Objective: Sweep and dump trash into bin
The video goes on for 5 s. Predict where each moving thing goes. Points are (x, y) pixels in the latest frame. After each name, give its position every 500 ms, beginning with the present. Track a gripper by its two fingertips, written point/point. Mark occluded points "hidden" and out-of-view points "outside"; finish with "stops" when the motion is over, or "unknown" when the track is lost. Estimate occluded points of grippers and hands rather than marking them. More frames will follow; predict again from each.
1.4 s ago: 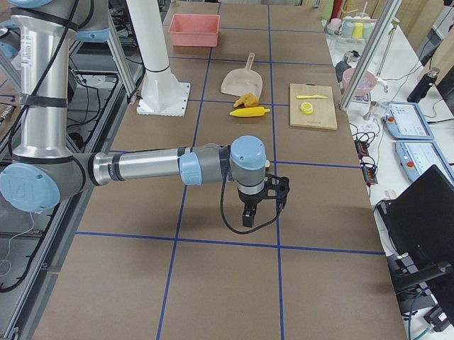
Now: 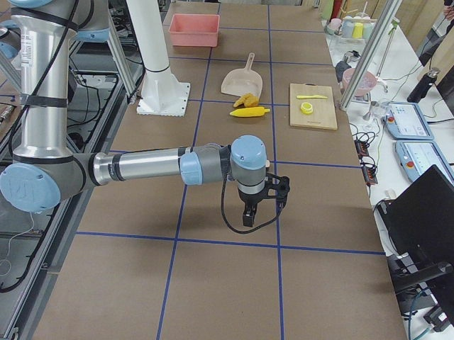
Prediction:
robot's left gripper: outside/(246, 3) outside/(249, 2) outside/(254, 4) (263, 12)/(257, 17) (257, 39)/(247, 42) (262, 45)/(249, 50) (265, 47)/(252, 52) (263, 48)/(250, 52) (257, 56)/(243, 59) (252, 62)/(238, 62) (251, 63)/(237, 62)
robot's right gripper: (256, 198)/(251, 222) (255, 194)/(250, 219) (255, 187)/(251, 211) (254, 179)/(251, 202) (249, 157)/(248, 177) (235, 151)/(235, 168) (229, 152)/(229, 169) (228, 154)/(228, 170) (222, 155)/(222, 170) (222, 158)/(221, 167) (222, 160)/(222, 170)

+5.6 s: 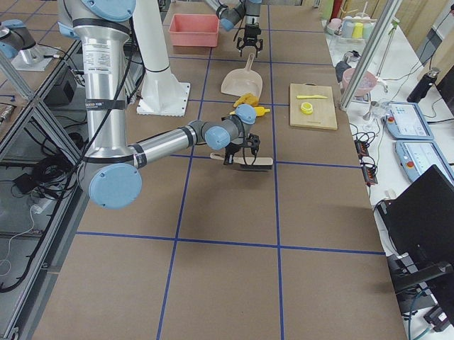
beige hand brush with black bristles: (245, 161) (247, 143) (249, 126) (251, 114) (251, 117) (251, 117) (247, 115) (248, 112) (248, 109) (246, 106) (243, 102)
yellow corn cob: (250, 112) (250, 112) (250, 112) (250, 112) (250, 112) (250, 112) (250, 111) (250, 111) (249, 110) (249, 107) (247, 102)
robot's right gripper: (225, 160)/(225, 164) (232, 146)/(231, 150) (234, 123)/(234, 127) (230, 117)/(231, 121) (231, 118)/(233, 121) (235, 120)/(235, 123) (229, 116)/(229, 120) (230, 112)/(231, 115) (232, 109)/(232, 113) (228, 107)/(229, 110) (225, 104)/(225, 107)

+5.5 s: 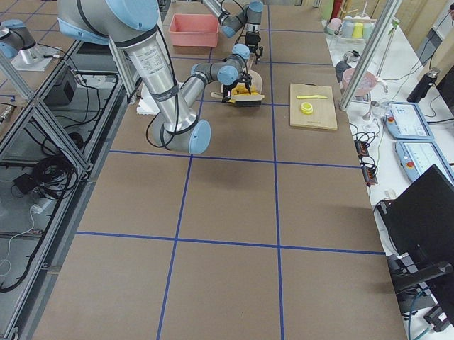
beige hand brush with black bristles: (240, 98) (237, 93) (237, 90) (237, 86) (238, 84) (238, 85) (237, 86) (235, 87) (233, 89) (232, 92) (231, 92)
yellow corn cob: (245, 97) (243, 92) (242, 90) (242, 89) (241, 88) (242, 87) stops
tan ginger root: (240, 88) (237, 85) (238, 82) stops
orange-brown potato: (250, 89) (250, 85) (250, 82) (249, 80) stops
robot's right gripper: (223, 99)/(223, 102) (220, 94)/(220, 98) (220, 89)/(220, 92) (220, 85)/(220, 89) (221, 83)/(220, 86) (220, 84)/(220, 88) (219, 86)/(219, 89) (218, 86)/(218, 89) (217, 88)/(216, 91) (215, 90)/(214, 94) (213, 92)/(213, 95)

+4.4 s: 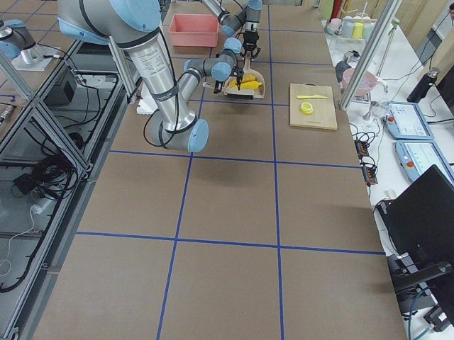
beige hand brush with black bristles: (232, 91) (231, 92) (231, 92) (231, 95) (234, 102) (238, 109) (241, 118) (244, 132) (239, 139) (235, 147) (231, 153)
beige dustpan: (245, 80) (244, 79) (244, 77) (243, 73) (243, 59) (243, 46) (241, 32) (232, 19) (222, 13) (212, 7) (203, 4)
yellow corn cob: (245, 86) (244, 85) (243, 84) (243, 80) (243, 65) (244, 51) (241, 36) (231, 22) (222, 16) (213, 10) (204, 8)
tan ginger root: (240, 80) (239, 79) (238, 78) (238, 74) (238, 60) (239, 46) (236, 32) (226, 18) (217, 12) (207, 6) (198, 4)
orange-brown potato: (249, 79) (248, 78) (248, 77) (247, 73) (246, 59) (245, 45) (242, 31) (232, 17) (221, 11) (211, 5) (201, 4)
robot's left gripper: (248, 70)/(243, 69) (248, 69)/(243, 69) (248, 69)/(242, 68) (246, 67)/(241, 66) (245, 62)/(239, 61) (243, 49)/(238, 48) (237, 27)/(232, 27) (223, 14)/(218, 14) (210, 6)/(205, 6) (197, 3)/(194, 3) (186, 4)/(183, 5)
robot's right gripper: (215, 90)/(215, 93) (214, 92)/(213, 95) (213, 91)/(213, 95) (213, 93)/(212, 96) (209, 96)/(208, 99) (213, 102)/(213, 106) (223, 121)/(222, 125) (224, 136)/(224, 140) (219, 141)/(218, 145) (212, 149)/(211, 154) (209, 148)/(208, 153)

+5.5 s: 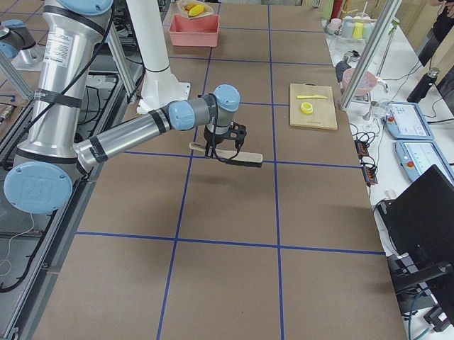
beige hand brush with black bristles: (229, 156) (231, 171) (233, 186) (236, 192) (240, 195) stops
beige dustpan: (194, 6) (188, 5) (182, 5) (182, 4) (183, 2) stops
yellow corn cob: (196, 10) (190, 10) (183, 9) (183, 8) (184, 7) (185, 6) (186, 6) (194, 13) (203, 21) (213, 30) (213, 30)
tan ginger root: (189, 7) (182, 8) (174, 8) (173, 7) (174, 6) (175, 5) (175, 7) (182, 14) (192, 23) (203, 33) (203, 33)
orange-brown potato: (192, 6) (185, 5) (179, 4) (178, 3) (179, 2) (180, 1) (181, 1) hidden hidden hidden hidden
robot's left gripper: (179, 6)/(175, 6) (176, 5)/(173, 6) (166, 1)/(163, 2) outside outside outside outside stops
robot's right gripper: (208, 152)/(207, 157) (210, 170)/(209, 175) (211, 185)/(211, 190) (217, 192)/(217, 197) (220, 195)/(220, 200) (222, 197)/(222, 202) (223, 197)/(223, 203) (223, 198)/(223, 203) (225, 191)/(225, 207) (225, 188)/(226, 206) (226, 183)/(226, 201)

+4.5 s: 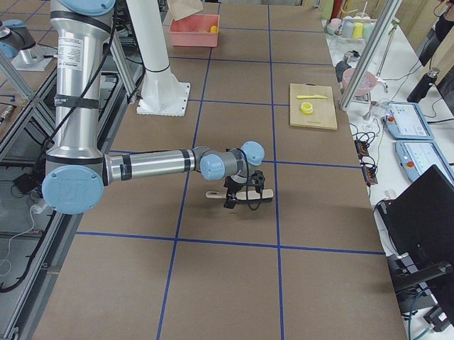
beige dustpan: (184, 4) (186, 4) (194, 4) (203, 5) (210, 10) (215, 17) (220, 27) (225, 39) (231, 50) (238, 60) (245, 71)
robot's left gripper: outside outside outside outside (200, 2)/(196, 3) (207, 9)/(203, 9) (215, 20)/(210, 20) (223, 33)/(218, 33) (233, 44)/(228, 44) (243, 54)/(238, 54) (247, 61)/(242, 61)
robot's right gripper: (225, 188)/(226, 206) (226, 183)/(226, 201) (237, 177)/(237, 197) (255, 176)/(257, 195) (260, 178)/(261, 198) (263, 186)/(263, 207) (267, 192)/(267, 214) (268, 194)/(267, 216) (267, 195)/(264, 218) (262, 204)/(258, 228) (261, 210)/(257, 234)

